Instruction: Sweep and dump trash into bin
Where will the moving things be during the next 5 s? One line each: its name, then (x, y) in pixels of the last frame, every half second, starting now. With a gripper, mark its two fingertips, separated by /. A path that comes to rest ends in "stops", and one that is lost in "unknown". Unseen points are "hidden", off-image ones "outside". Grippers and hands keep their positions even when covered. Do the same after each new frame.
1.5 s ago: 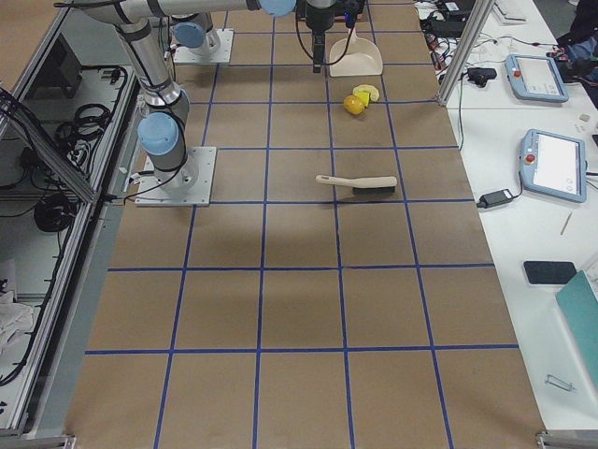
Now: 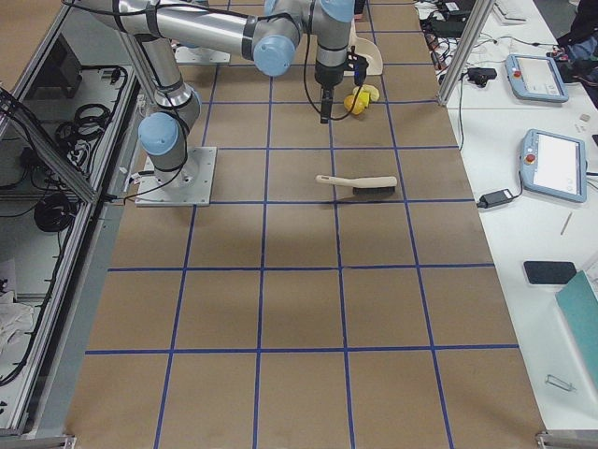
robot's left gripper: outside outside outside outside (346, 4)/(326, 6) (352, 9)/(332, 9) (355, 14)/(336, 13) (357, 21)/(338, 21) (358, 26)/(339, 26) (357, 30)/(340, 29) (352, 31)/(344, 31)
robot's right gripper: (325, 102)/(324, 122) (325, 135)/(329, 157) (331, 156)/(336, 177) (331, 167)/(334, 188) (328, 171)/(329, 191) (326, 176)/(326, 189) (326, 180)/(326, 186) (326, 182)/(326, 185) (323, 181)/(323, 184) (324, 177)/(323, 188) (323, 175)/(323, 189)

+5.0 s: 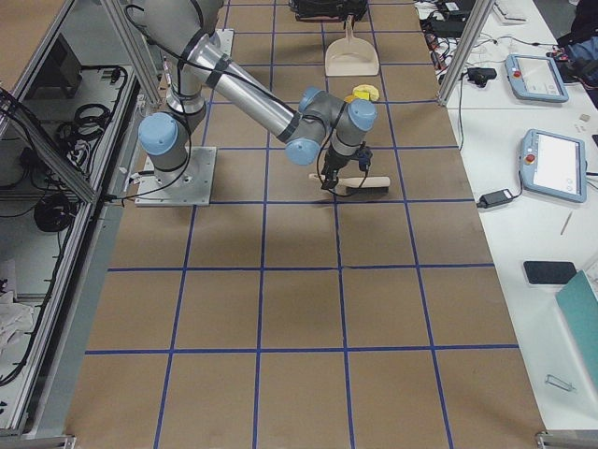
cream hand brush: (356, 183) (356, 183) (356, 183) (357, 175) (359, 160) (361, 142) (360, 122) (358, 113) (356, 105) (356, 95) (356, 85)
round orange-yellow food item: (353, 105) (353, 105) (353, 105) (353, 105) hidden hidden (353, 105) (352, 102) (351, 97) (351, 87) (351, 78)
yellow sponge piece: (362, 97) (362, 97) (362, 97) (362, 97) (362, 97) (362, 97) (362, 97) (362, 97) (363, 95) (364, 86) (365, 77)
curved pale yellow food piece: (368, 92) (368, 92) (368, 92) (368, 92) (368, 92) (368, 92) (368, 92) (368, 92) (368, 90) (370, 83) (371, 75)
robot's right gripper: (323, 175)/(323, 189) (323, 177)/(323, 187) (323, 178)/(323, 186) (323, 178)/(323, 183) (326, 162)/(326, 168) (330, 135)/(329, 140) (330, 115)/(329, 120) (330, 107)/(329, 112) (327, 100)/(326, 104) (332, 88)/(331, 93) (331, 78)/(330, 82)

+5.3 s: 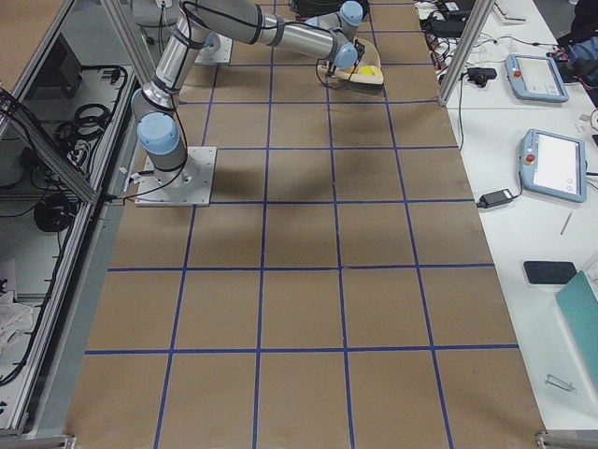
cream hand brush: (356, 79) (353, 71) (352, 68) (353, 70) (354, 73) (357, 89) (361, 123) (365, 158) (366, 167) (367, 176) (367, 185)
beige dustpan: (353, 55) (353, 55) (353, 55) (353, 55) (353, 55) (352, 48) (346, 24) (339, 1) hidden hidden hidden
round orange-yellow food item: (351, 72) (352, 62) (350, 57) (346, 54) (343, 52) (344, 45) hidden hidden hidden hidden hidden
yellow sponge piece: (365, 72) (365, 63) (364, 58) (362, 57) (361, 55) (361, 49) hidden hidden hidden hidden hidden
curved pale yellow food piece: (372, 71) (374, 61) (374, 57) (372, 56) (371, 55) (370, 48) (362, 24) (354, 1) hidden hidden hidden
robot's left gripper: (354, 31)/(347, 30) (354, 31)/(347, 31) (354, 31)/(347, 31) (354, 31)/(347, 31) (354, 29)/(347, 29) (354, 21)/(347, 21) outside outside outside outside outside
robot's right gripper: (330, 72)/(328, 76) (325, 64)/(324, 68) (322, 53)/(321, 58) (322, 52)/(320, 56) (325, 64)/(324, 68) (326, 81)/(324, 86) (325, 112)/(324, 117) (330, 152)/(330, 158) (333, 174)/(333, 180) (334, 180)/(334, 186) (333, 182)/(333, 188)

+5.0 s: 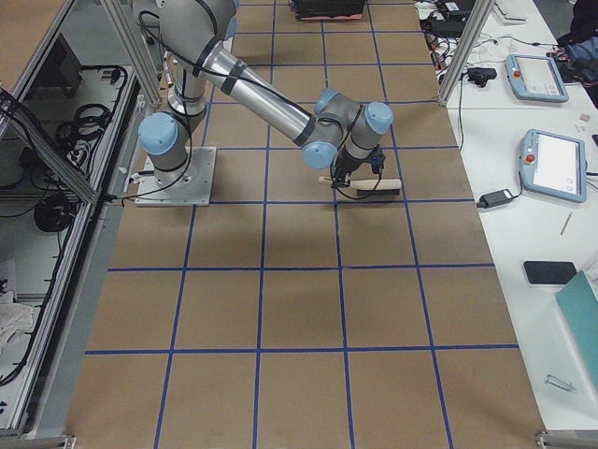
robot's right gripper: (333, 182)/(333, 188) (333, 181)/(333, 188) (335, 172)/(335, 191) (333, 143)/(333, 164) (327, 102)/(327, 123) (320, 78)/(321, 97) (317, 76)/(318, 95) (312, 76)/(312, 94) (308, 76)/(308, 94) stops

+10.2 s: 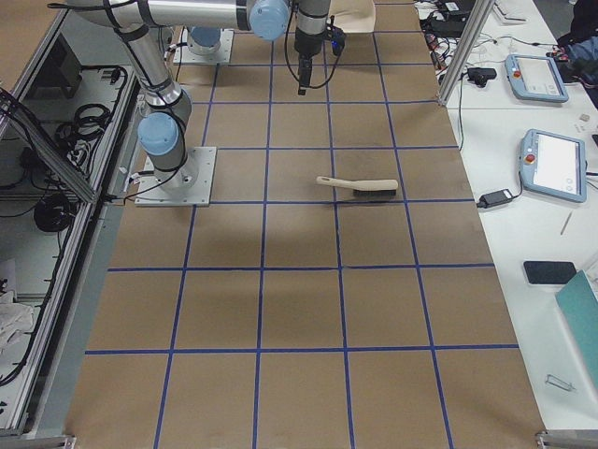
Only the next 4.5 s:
beige dustpan: (349, 13) (355, 22) (356, 31) (355, 40) (355, 48) (353, 54) stops
robot's left gripper: outside outside (357, 12)/(350, 12) (354, 23)/(347, 22) (356, 26)/(349, 26) (356, 30)/(349, 30) (361, 30)/(348, 29) (362, 12)/(349, 12) outside outside

